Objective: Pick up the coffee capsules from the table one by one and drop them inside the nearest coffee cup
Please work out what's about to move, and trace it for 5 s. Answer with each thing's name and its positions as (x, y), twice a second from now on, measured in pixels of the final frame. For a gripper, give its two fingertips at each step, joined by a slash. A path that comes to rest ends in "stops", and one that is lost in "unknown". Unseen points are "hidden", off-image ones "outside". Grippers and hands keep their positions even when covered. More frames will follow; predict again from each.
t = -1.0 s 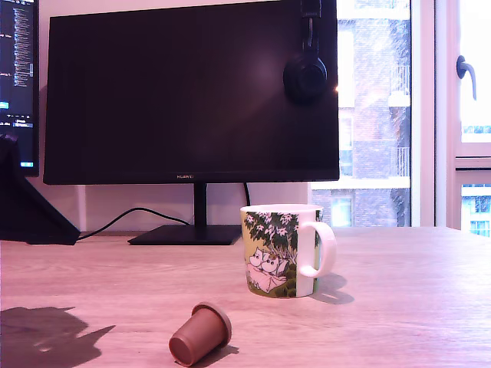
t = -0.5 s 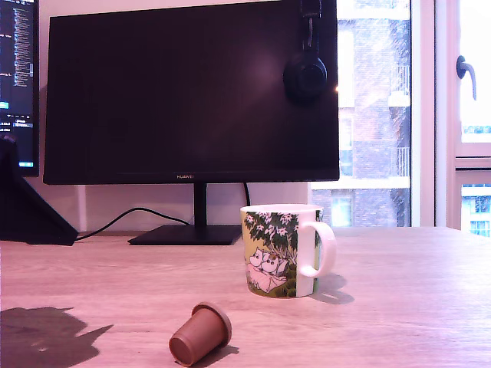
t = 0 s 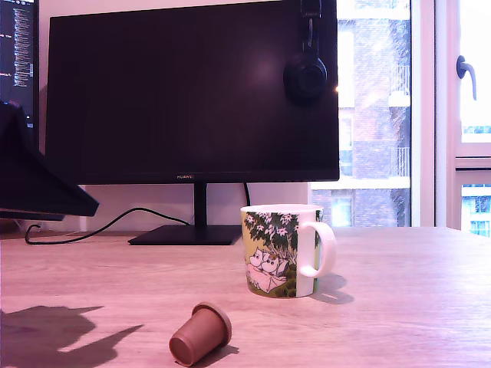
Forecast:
brown coffee capsule: (200, 334) (200, 334) (200, 334) (200, 334) (200, 334) (200, 334) (200, 334) (200, 334) (199, 333) (198, 332) (197, 308)
gripper: (60, 222)/(89, 214) (85, 237)/(104, 228) (104, 209)/(104, 208) (110, 218)/(110, 218) (100, 242)/(100, 242) (117, 258)/(139, 256) (143, 286)/(173, 290) (156, 304)/(190, 310) (163, 344)/(200, 358) (174, 350)/(210, 361) (186, 357)/(202, 362)

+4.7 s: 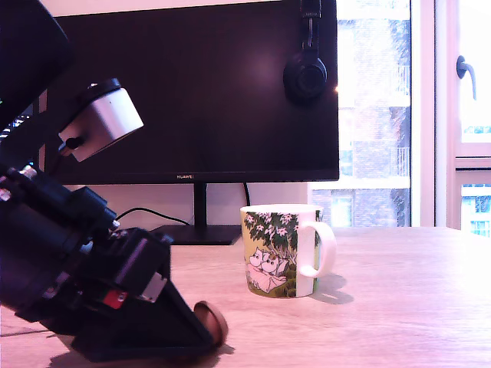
brown coffee capsule: (198, 332) (197, 292) (195, 253) (195, 217) (212, 189) (246, 162) (273, 168) (280, 179) hidden hidden hidden
gripper: (181, 353)/(202, 360) (190, 350)/(206, 355) (197, 262)/(212, 262) (183, 233)/(197, 232) (209, 169)/(223, 166) (251, 173)/(264, 170) (273, 201)/(286, 199) (278, 194)/(291, 192) (266, 199)/(299, 194) (265, 194)/(285, 191) (214, 144)/(214, 144)

